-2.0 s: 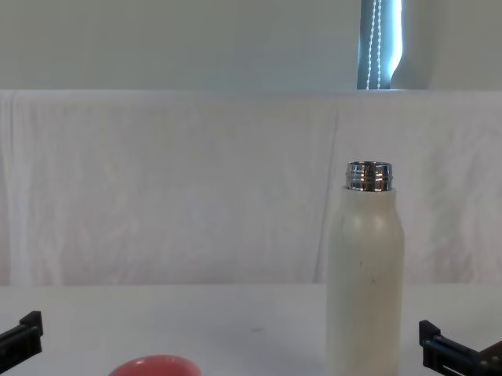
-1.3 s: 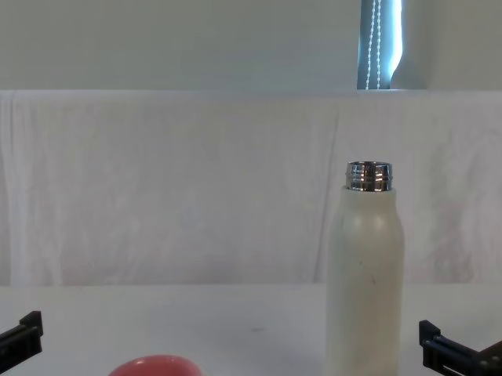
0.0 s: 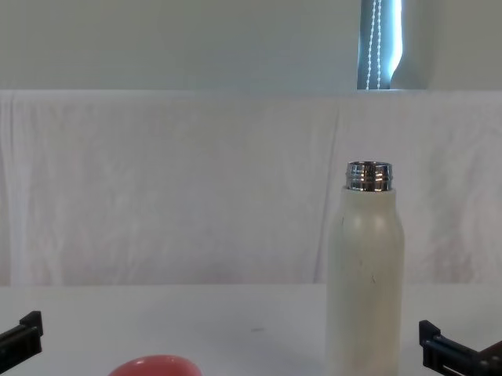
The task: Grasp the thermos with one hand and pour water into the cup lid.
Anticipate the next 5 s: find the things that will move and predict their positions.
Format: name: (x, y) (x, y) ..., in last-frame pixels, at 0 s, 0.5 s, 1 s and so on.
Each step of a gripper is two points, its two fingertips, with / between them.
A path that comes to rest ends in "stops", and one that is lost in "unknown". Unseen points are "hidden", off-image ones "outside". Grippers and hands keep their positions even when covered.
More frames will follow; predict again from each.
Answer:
cream thermos with steel neck: (366, 282) (366, 282) (366, 282) (366, 282) (366, 282) (366, 282) (364, 282) (361, 282) (359, 282) (360, 282) (363, 265)
robot's right gripper: (422, 319)/outside (422, 319)/outside (422, 319)/outside (426, 308)/outside (371, 290)/(448, 279) (345, 281)/(418, 273) (335, 277)/(407, 270) (324, 274)/(394, 268) (318, 275)/(386, 269) (319, 271)/(384, 267) (326, 240)/(392, 237)

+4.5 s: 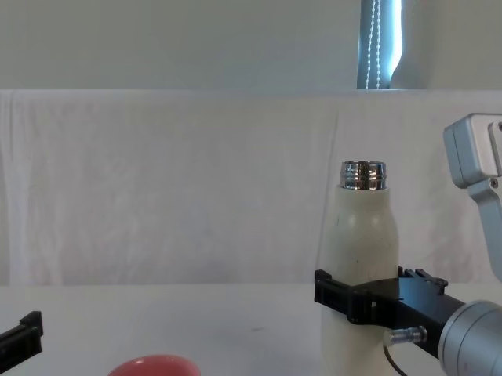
cream thermos with steel neck: (360, 282) (363, 265) (369, 244) (370, 240) (370, 240) (367, 239) (362, 240) (343, 258) (313, 286) (291, 295) (282, 303)
robot's right gripper: (319, 271)/(384, 267) (326, 240)/(392, 237) (329, 223)/(395, 219) (328, 223)/(395, 219) (328, 223)/(395, 219) (326, 223)/(393, 214) (316, 238)/(383, 208) (297, 272)/(359, 220) (280, 312)/(330, 244) (263, 336)/(299, 258) (259, 345)/(283, 264)

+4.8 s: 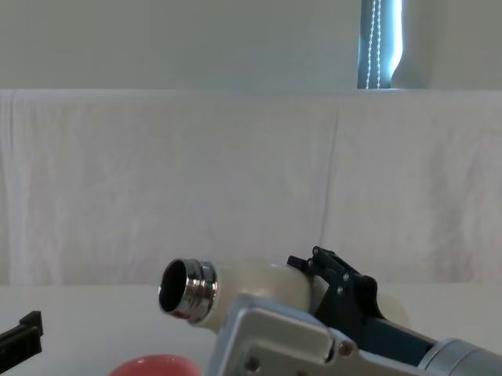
cream thermos with steel neck: (282, 302) (282, 305) (285, 301) (289, 295) (293, 289) (294, 285) (296, 285) (297, 278) (295, 269) (293, 260) (313, 250)
robot's right gripper: (259, 344)/(287, 263) (260, 344)/(279, 263) (266, 336)/(279, 257) (274, 333)/(282, 254) (276, 323)/(283, 245) (277, 319)/(284, 241) (279, 321)/(285, 242) (279, 306)/(291, 228) (268, 300)/(293, 221) (267, 292)/(304, 217) (274, 272)/(327, 213)

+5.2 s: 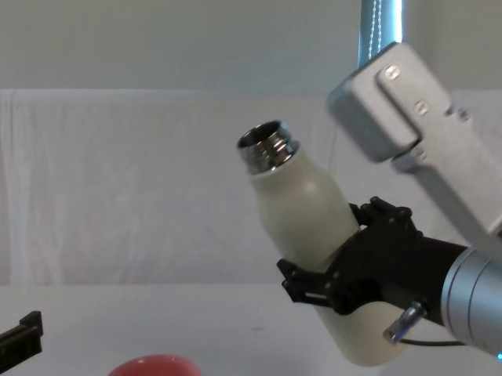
cream thermos with steel neck: (323, 245) (348, 252) (362, 249) (368, 251) (367, 251) (368, 251) (365, 251) (353, 251) (340, 251) (335, 259) (331, 268)
robot's right gripper: (280, 259)/(338, 209) (302, 246)/(365, 222) (319, 232)/(382, 227) (325, 231)/(389, 230) (323, 235)/(387, 230) (325, 233)/(390, 228) (325, 234)/(389, 229) (322, 231)/(387, 226) (300, 234)/(363, 228) (292, 244)/(354, 237) (291, 254)/(352, 246)

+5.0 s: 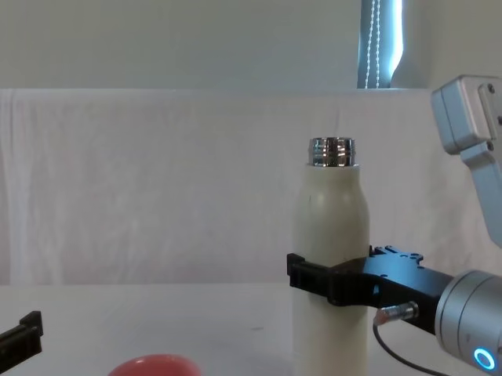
cream thermos with steel neck: (331, 268) (331, 274) (335, 279) (339, 282) (343, 282) (348, 283) (353, 283) (358, 284) stops
robot's right gripper: (291, 254)/(352, 246) (291, 266)/(352, 257) (296, 271)/(357, 262) (301, 275)/(362, 268) (301, 275)/(365, 269) (309, 273)/(374, 267) (320, 274)/(386, 268) (336, 278)/(404, 272) (353, 282)/(423, 276) (385, 289)/(457, 283) (406, 305)/(484, 297)

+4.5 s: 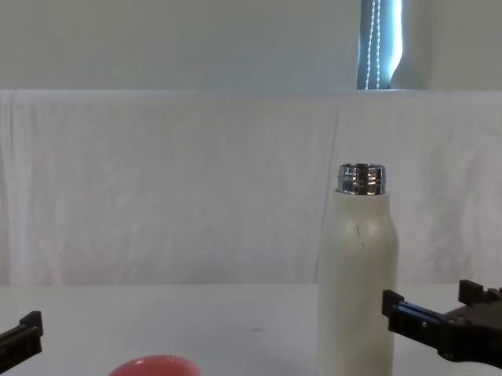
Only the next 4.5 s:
robot's right gripper: (385, 289)/(457, 283) (406, 305)/(484, 297) (407, 315)/(486, 304) (396, 324)/(476, 313) (396, 326)/(476, 314) (398, 319)/(478, 307) stops

